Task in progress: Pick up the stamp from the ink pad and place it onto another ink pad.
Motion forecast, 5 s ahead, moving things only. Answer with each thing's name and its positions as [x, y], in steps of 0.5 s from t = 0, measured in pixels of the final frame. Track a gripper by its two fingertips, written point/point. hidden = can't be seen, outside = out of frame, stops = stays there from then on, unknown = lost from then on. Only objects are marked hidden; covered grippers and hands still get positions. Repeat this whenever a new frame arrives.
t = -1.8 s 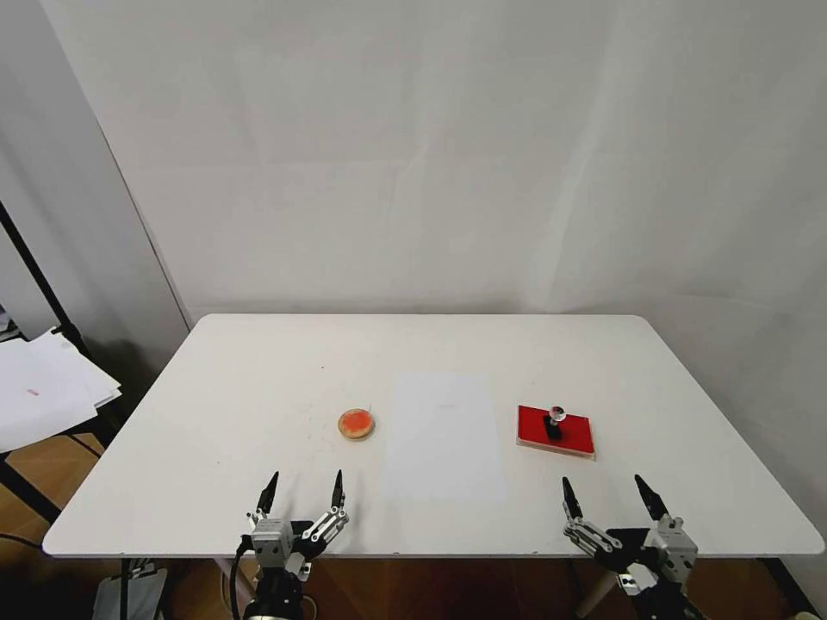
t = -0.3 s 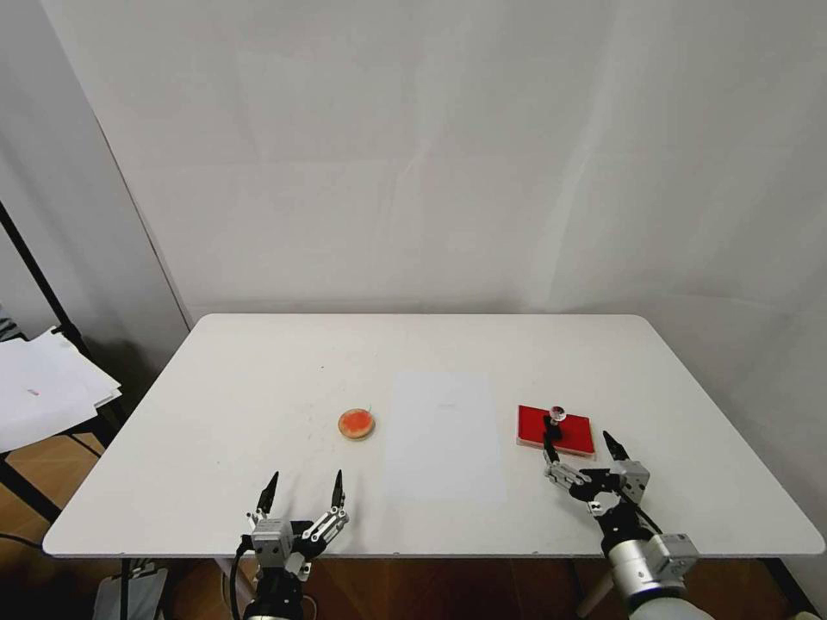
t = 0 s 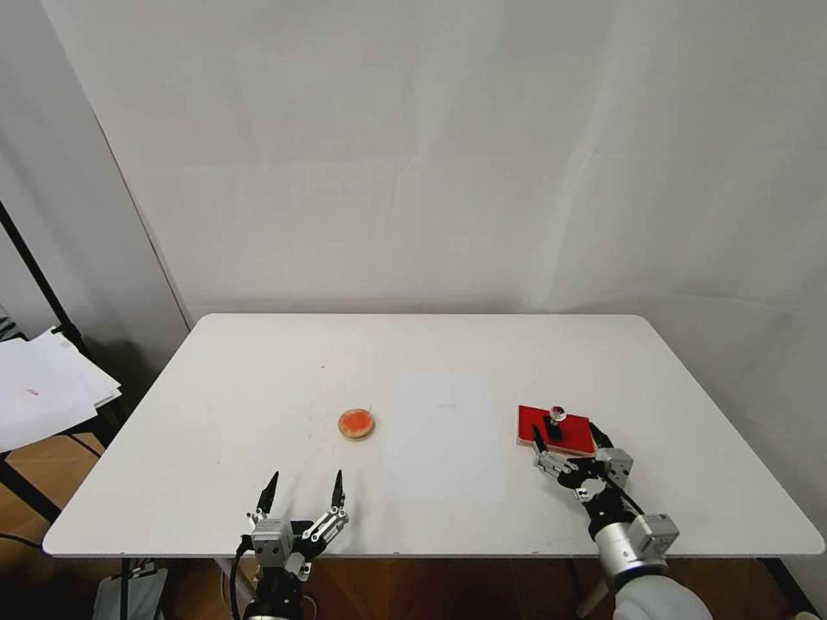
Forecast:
black stamp with silver knob: [554, 424] [554, 424] [554, 424] [552, 423] [550, 422] [531, 408] [468, 425] [440, 431] [439, 432] [444, 411] [426, 399]
red rectangular ink pad: [556, 431] [556, 431] [556, 431] [556, 431] [556, 431] [536, 435] stops
robot's right gripper: [592, 423]/[537, 424] [573, 417]/[524, 418] [567, 414]/[535, 415] [553, 415]/[549, 415] [551, 415]/[547, 415] [530, 401]/[526, 401] [460, 424]/[456, 425] [438, 418]/[434, 419] [439, 429]/[435, 430] [444, 421]/[440, 422] [417, 397]/[413, 398]

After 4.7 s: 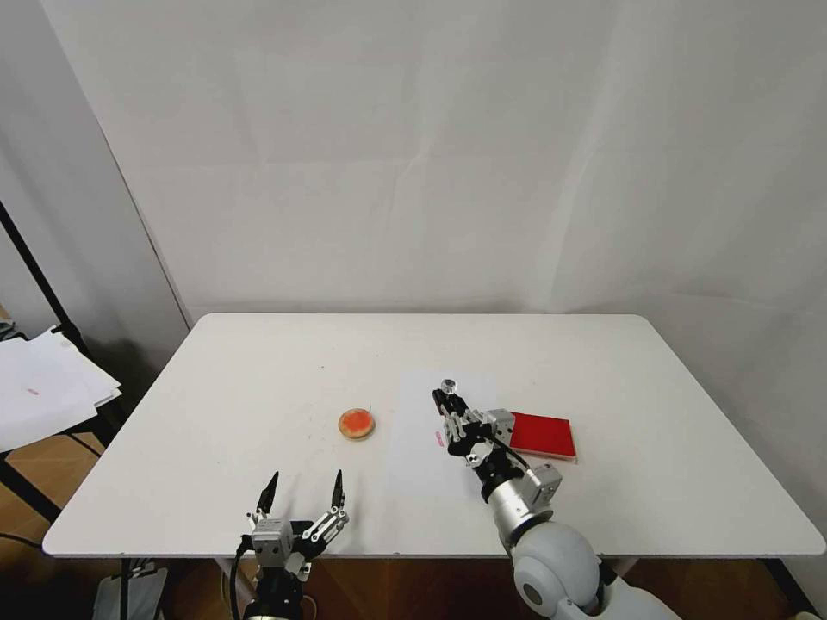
black stamp with silver knob: [447, 397] [412, 401] [377, 405] [351, 408] [356, 408] [356, 412] [354, 416] stops
robot's right gripper: [447, 388]/[443, 389] [394, 392]/[390, 393] [354, 394]/[350, 395] [349, 400]/[345, 401] [358, 397]/[354, 398] [354, 407]/[350, 408] [357, 406]/[349, 408] [369, 399]/[335, 410] [425, 372]/[374, 383] [603, 411]/[538, 414] [639, 474]/[563, 476]

